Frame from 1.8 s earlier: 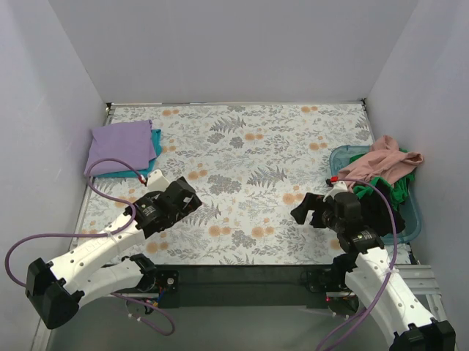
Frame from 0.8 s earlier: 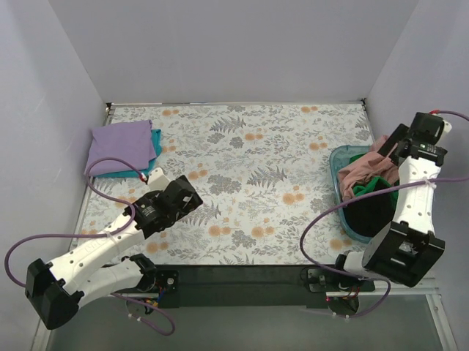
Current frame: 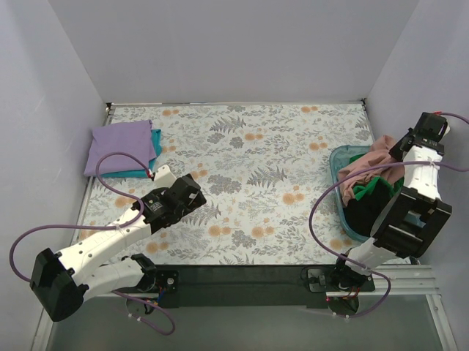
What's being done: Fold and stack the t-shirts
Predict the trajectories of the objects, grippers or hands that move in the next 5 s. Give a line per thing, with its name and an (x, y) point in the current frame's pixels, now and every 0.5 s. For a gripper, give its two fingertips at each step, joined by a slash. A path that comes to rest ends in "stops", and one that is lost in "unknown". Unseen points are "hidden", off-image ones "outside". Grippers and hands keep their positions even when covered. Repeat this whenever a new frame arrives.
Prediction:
pink t-shirt: (376, 166) (375, 165) (367, 130) (277, 159) (235, 177) (242, 179) (245, 179) (245, 179) (242, 178) (242, 173) (239, 177)
robot's left gripper: (176, 210)/(200, 196) (175, 210)/(199, 197) (174, 209)/(198, 194) (173, 209)/(196, 194) (163, 217)/(184, 198) (172, 220)/(193, 203) (179, 222)/(197, 205) (199, 209)/(201, 207) (194, 194)/(195, 192) (165, 150)/(166, 149) (134, 124)/(134, 123)
robot's right gripper: (395, 155)/(398, 158) (400, 145)/(400, 145) (385, 61)/(385, 61) (288, 84)/(288, 84) (245, 113)/(245, 113) (278, 136)/(296, 143) (296, 158)/(318, 161) (278, 189)/(296, 189) (284, 185)/(284, 185) (322, 140)/(322, 140) (341, 128)/(341, 128)

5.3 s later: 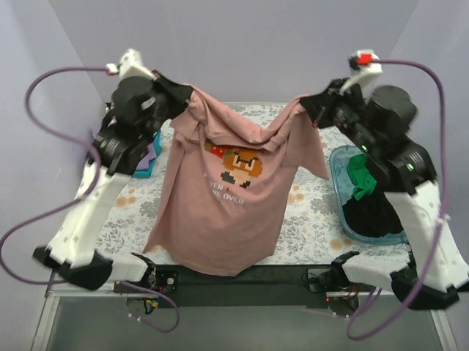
pink t-shirt: (232, 187) (250, 83) (245, 124) (240, 172) (240, 172) (238, 178) (235, 184) (233, 183) (232, 183) (232, 183) (228, 172)
robot's left gripper: (187, 88)/(189, 87) (181, 50)/(183, 49) (181, 180)/(183, 179) (165, 211)/(183, 194) (173, 215)/(191, 197) (170, 208)/(188, 191) (179, 166)/(198, 155) (180, 151)/(199, 140) (173, 163)/(193, 148) (182, 157)/(200, 145) (176, 144)/(195, 133)
robot's right gripper: (303, 97)/(303, 97) (318, 48)/(318, 48) (296, 192)/(296, 192) (285, 212)/(305, 210) (286, 206)/(307, 207) (263, 227)/(284, 224) (209, 283)/(227, 269) (195, 261)/(210, 242) (262, 178)/(284, 176) (275, 173)/(295, 173) (271, 197)/(292, 199)

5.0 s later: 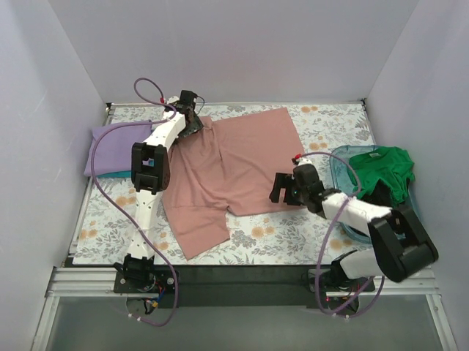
pink t-shirt: (228, 172) (232, 178) (232, 178) (235, 176) (239, 171) (244, 166) stops
robot's left gripper: (176, 144)/(195, 133) (179, 138)/(198, 129) (170, 159)/(191, 147) (164, 187)/(183, 170) (161, 190)/(180, 172) (166, 198)/(184, 180) (169, 238)/(189, 219) (176, 251)/(191, 237) (185, 246)/(194, 237) (182, 233)/(183, 232) (166, 232)/(167, 231)
robot's right gripper: (270, 197)/(292, 199) (271, 206)/(294, 209) (271, 143)/(294, 144) (277, 143)/(297, 142) (289, 126)/(307, 129) (292, 124)/(310, 126) (285, 142)/(307, 143) (296, 168)/(319, 172) (301, 201)/(325, 205) (298, 214)/(321, 218) (302, 219)/(325, 228)

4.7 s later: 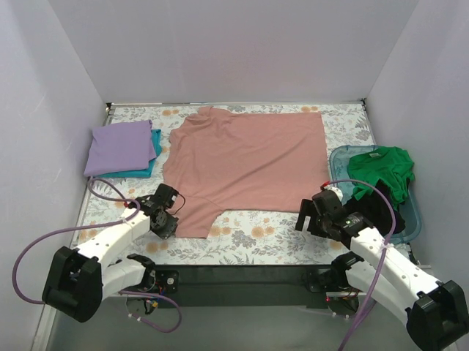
pink t-shirt: (242, 167) (240, 168) (240, 168) (240, 168) (241, 168) (242, 162) (243, 155) (245, 150) stops
robot's left gripper: (172, 233)/(173, 232) (164, 230)/(165, 229) (164, 229)/(165, 228) (167, 229)/(168, 228) (181, 219)/(182, 218) (191, 188)/(191, 186) (193, 160)/(194, 159) (192, 146)/(192, 145) (189, 133)/(189, 131) (182, 141)/(193, 123) (166, 179)/(180, 160)
robot's right gripper: (297, 225)/(320, 231) (306, 219)/(329, 228) (308, 212)/(329, 222) (314, 207)/(324, 213) (318, 209)/(318, 209) (319, 190)/(319, 190) (318, 174)/(318, 174) (320, 163)/(320, 163) (318, 157)/(318, 157) (309, 141)/(330, 147) (298, 165)/(320, 170)

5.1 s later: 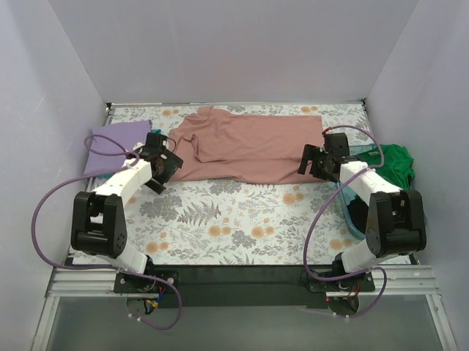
pink t-shirt: (246, 147) (244, 150) (240, 156) (236, 161) (232, 166) (232, 170) (236, 187) stops
robot's left gripper: (165, 187)/(179, 167) (167, 188)/(176, 173) (169, 183)/(169, 182) (160, 210)/(161, 208) (158, 219)/(158, 217) (156, 220)/(157, 218) (151, 233)/(152, 232) (141, 234)/(150, 207) (166, 215)/(181, 193) (176, 216)/(189, 201) (184, 208)/(185, 207)
robot's right gripper: (299, 171)/(321, 176) (305, 172)/(325, 181) (317, 182)/(319, 183) (322, 198)/(322, 198) (312, 178)/(320, 181) (318, 192)/(318, 192) (325, 221)/(325, 221) (313, 208)/(334, 220) (302, 201)/(323, 209) stops

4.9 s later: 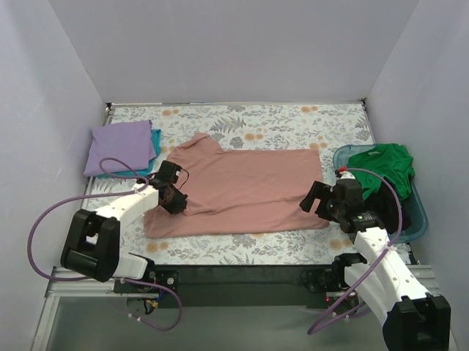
robot's left gripper: (183, 209)/(184, 208) (188, 201)/(189, 201) (193, 193)/(194, 192) (196, 188)/(199, 185) (196, 183)/(210, 171) (191, 183)/(207, 170) (180, 218)/(195, 204) (172, 217)/(188, 202) (191, 155)/(208, 144) (192, 152)/(207, 141) (180, 140)/(192, 126)
robot's right gripper: (301, 203)/(322, 210) (301, 205)/(322, 212) (302, 205)/(323, 212) (302, 207)/(324, 213) (303, 207)/(325, 212) (297, 201)/(319, 204) (291, 214)/(313, 218) (298, 213)/(320, 220) (294, 193)/(317, 197) stops

